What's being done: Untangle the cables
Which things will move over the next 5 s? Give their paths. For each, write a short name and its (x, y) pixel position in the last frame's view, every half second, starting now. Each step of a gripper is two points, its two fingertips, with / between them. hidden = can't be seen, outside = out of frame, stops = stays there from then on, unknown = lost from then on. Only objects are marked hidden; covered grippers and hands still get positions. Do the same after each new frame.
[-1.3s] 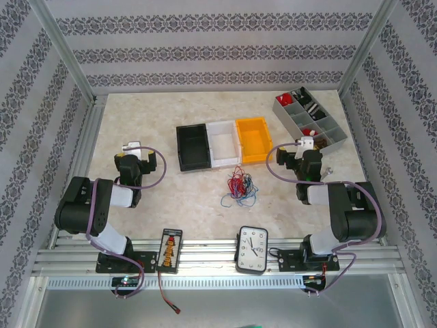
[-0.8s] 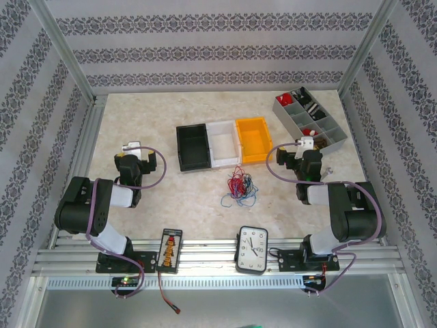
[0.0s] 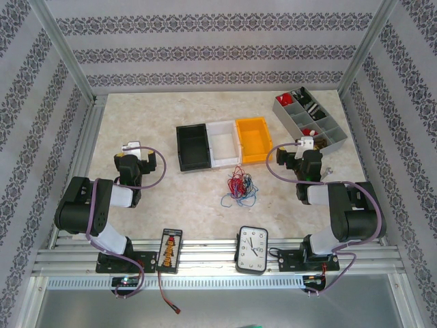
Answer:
blue cable: (244, 195) (244, 195) (244, 195) (244, 195) (244, 196) (244, 196) (247, 194) (274, 187) (327, 185) (303, 177) (285, 109)
blue cable: (238, 194) (238, 194) (238, 194) (238, 194) (237, 194) (237, 195) (236, 193) (228, 189) (213, 189) (207, 188) (213, 187)
black cable: (245, 185) (245, 185) (245, 185) (245, 185) (245, 185) (245, 185) (247, 184) (231, 181) (214, 182) (207, 182) (214, 182)
red cable: (236, 180) (236, 180) (236, 180) (236, 181) (237, 182) (237, 183) (237, 182) (223, 184) (206, 184) (199, 186) (205, 183)
red cable: (236, 186) (236, 186) (236, 186) (237, 186) (238, 187) (238, 188) (238, 186) (225, 187) (208, 187) (201, 188) (206, 186)
robot's left gripper: (124, 154)/(148, 152) (123, 130)/(149, 129) (197, 147)/(220, 157) (220, 170)/(236, 181) (230, 172)/(243, 180) (234, 174)/(244, 180) (236, 171)/(236, 171) (218, 171)/(218, 172) (198, 174)/(198, 174) (187, 176)/(187, 176) (201, 174)/(201, 174)
robot's right gripper: (283, 147)/(306, 148) (287, 139)/(303, 139) (255, 153)/(271, 152) (254, 174)/(262, 175) (252, 183)/(259, 184) (254, 187)/(255, 187) (269, 177)/(270, 177) (314, 176)/(314, 177) (341, 179)/(341, 180) (330, 161)/(330, 162) (306, 81)/(306, 81)

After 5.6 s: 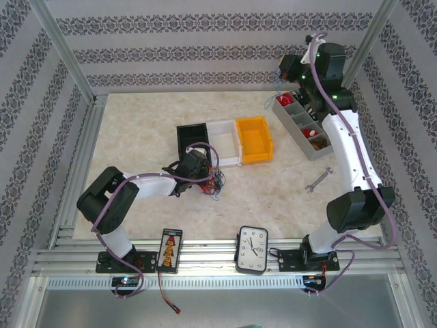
blue cable: (274, 92) (260, 113) (253, 137) (253, 144) stops
blue cable: (216, 187) (216, 187) (216, 187) (216, 187) (216, 187) (216, 187) (220, 186) (230, 183) (233, 187) (234, 191) (236, 192)
black cable: (218, 182) (218, 182) (218, 182) (218, 182) (218, 182) (218, 182) (223, 181) (236, 177) (239, 175) stops
red cable: (208, 182) (208, 182) (208, 182) (208, 182) (208, 182) (208, 182) (206, 182) (199, 183) (199, 184) (207, 186) (212, 188)
red cable: (210, 185) (210, 185) (210, 185) (210, 185) (210, 185) (210, 185) (207, 185) (200, 186) (200, 187) (209, 190) (213, 192)
robot's left gripper: (203, 172)/(203, 172) (203, 172)/(204, 172) (203, 172)/(204, 172) (203, 172)/(204, 172) (203, 172)/(204, 172) (203, 172)/(204, 172) (200, 172)/(200, 172) (187, 172)/(187, 172) (190, 172)/(190, 172) (203, 176)/(204, 176) (201, 169)/(219, 173)
robot's right gripper: (283, 60)/(283, 60) (261, 77)/(262, 77) (254, 113)/(255, 113) (255, 127)/(268, 130) (227, 178)/(233, 177) (220, 180)/(223, 179) (227, 180)/(227, 180) (259, 180)/(260, 180) (257, 177)/(267, 180) (251, 180)/(260, 181) (255, 185)/(255, 185)

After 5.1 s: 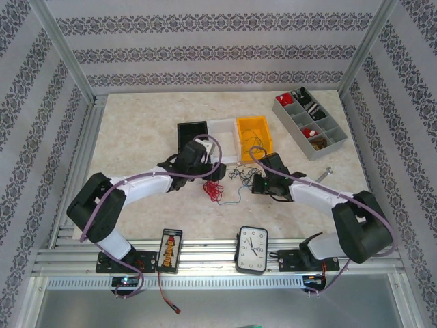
blue cable: (236, 192) (239, 191) (240, 191) (250, 184) (257, 186) (249, 188) (242, 190) (236, 191) (239, 189) (241, 188) (243, 187)
black cable: (240, 175) (242, 176) (242, 175) (237, 172) (216, 172) (216, 174) (216, 176) (216, 177) stops
robot's left gripper: (205, 164)/(222, 168) (230, 169)/(242, 174) (235, 173)/(235, 173) (216, 163)/(217, 163) (186, 162)/(186, 162) (199, 179)/(199, 179) (203, 185)/(203, 185) (203, 185)/(204, 185) (201, 181)/(201, 181) (181, 179)/(182, 179) (164, 183)/(164, 183)
robot's right gripper: (256, 185)/(256, 185) (260, 185)/(260, 185) (263, 180)/(263, 180) (290, 180)/(291, 180) (302, 188)/(302, 188) (264, 177)/(264, 177) (238, 189)/(245, 187) (234, 195)/(241, 192) (245, 193)/(246, 193) (266, 178)/(266, 178) (272, 178)/(273, 178)

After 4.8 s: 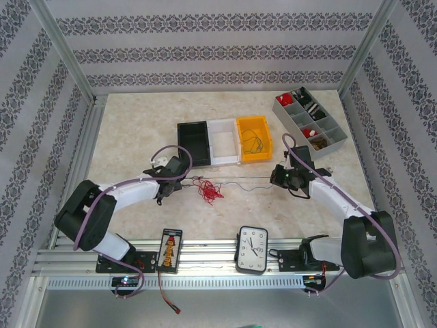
robot's left gripper: (165, 183)/(166, 183) (163, 180)/(163, 180) (156, 172)/(175, 171) (217, 165)/(233, 172) (236, 175)/(249, 186) (237, 174)/(243, 178) (239, 176)/(239, 176) (238, 176)/(238, 176) (238, 176)/(238, 176) (237, 176)/(237, 176) (208, 173)/(208, 173)
robot's right gripper: (274, 177)/(274, 178) (271, 181)/(271, 181) (266, 188)/(267, 188) (266, 187)/(266, 187) (267, 186)/(268, 186) (267, 185)/(267, 185) (263, 186)/(269, 188) (257, 192)/(264, 194) (253, 195)/(263, 196) (259, 195)/(260, 195) (280, 185)/(280, 185)

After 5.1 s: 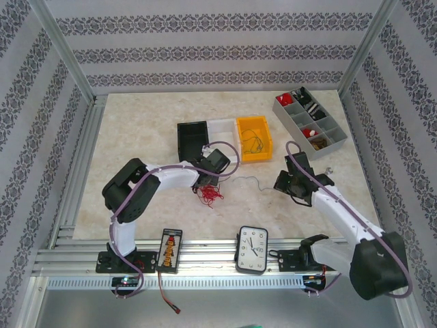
blue cable: (247, 182) (259, 159) (258, 146) (255, 141) stops
black cable: (206, 178) (201, 177) (197, 176) (195, 174) (195, 174) (195, 174) (195, 174) (192, 176) (191, 178) (190, 184) (187, 188)
red cable: (207, 192) (205, 191) (204, 191) (204, 191) (204, 191) (204, 191) (204, 191) (204, 191) (204, 191) (205, 190) (218, 180)
red cable: (212, 195) (212, 193) (212, 193) (212, 193) (212, 193) (212, 193) (212, 193) (212, 193) (212, 193) (214, 192) (231, 179)
robot's left gripper: (205, 173)/(205, 173) (197, 174)/(197, 174) (197, 165)/(201, 165) (182, 158)/(203, 157) (181, 158)/(202, 157) (181, 159)/(203, 158) (181, 158)/(204, 157) (177, 164)/(199, 163) (180, 170)/(198, 170) (195, 177)/(206, 178) (206, 175)/(206, 175)
robot's right gripper: (283, 184)/(283, 184) (280, 148)/(281, 148) (284, 130)/(284, 130) (279, 113)/(279, 114) (252, 140)/(253, 140) (251, 143)/(254, 144) (250, 124)/(262, 127) (230, 153)/(242, 151) (210, 194)/(217, 190) (213, 190)/(213, 190) (247, 170)/(248, 170)

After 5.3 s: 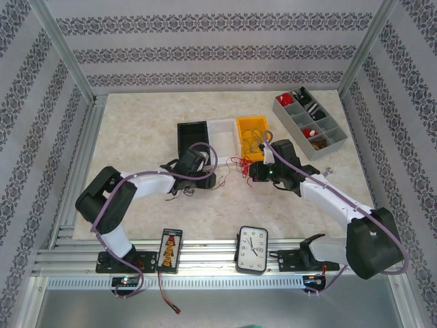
black cable: (184, 190) (184, 189) (184, 189) (184, 188) (184, 187) (175, 189) (176, 191) (180, 191) (180, 193) (175, 198) (171, 202)
red cable: (228, 173) (223, 175) (221, 179) (205, 177) (190, 175) (180, 175) (191, 178) (207, 182) (212, 181) (202, 184) (193, 187)
red cable: (243, 169) (238, 172) (237, 178) (252, 175) (267, 173) (276, 173) (264, 173) (247, 178) (238, 181) (225, 181) (212, 181)
robot's left gripper: (199, 178)/(212, 179) (210, 169)/(224, 173) (221, 166)/(230, 170) (217, 166)/(217, 166) (176, 168)/(176, 168) (160, 174)/(160, 174) (192, 178)/(208, 179) (221, 169)/(235, 173) (225, 168)/(231, 170) (215, 169)/(216, 169) (172, 176)/(173, 176)
robot's right gripper: (249, 170)/(250, 170) (243, 173)/(243, 173) (239, 178)/(240, 178) (247, 174)/(247, 175) (285, 179)/(285, 180) (298, 177)/(298, 178) (282, 175)/(283, 175) (266, 179)/(266, 179) (265, 179)/(265, 179) (275, 176)/(276, 177) (296, 179)/(297, 180)

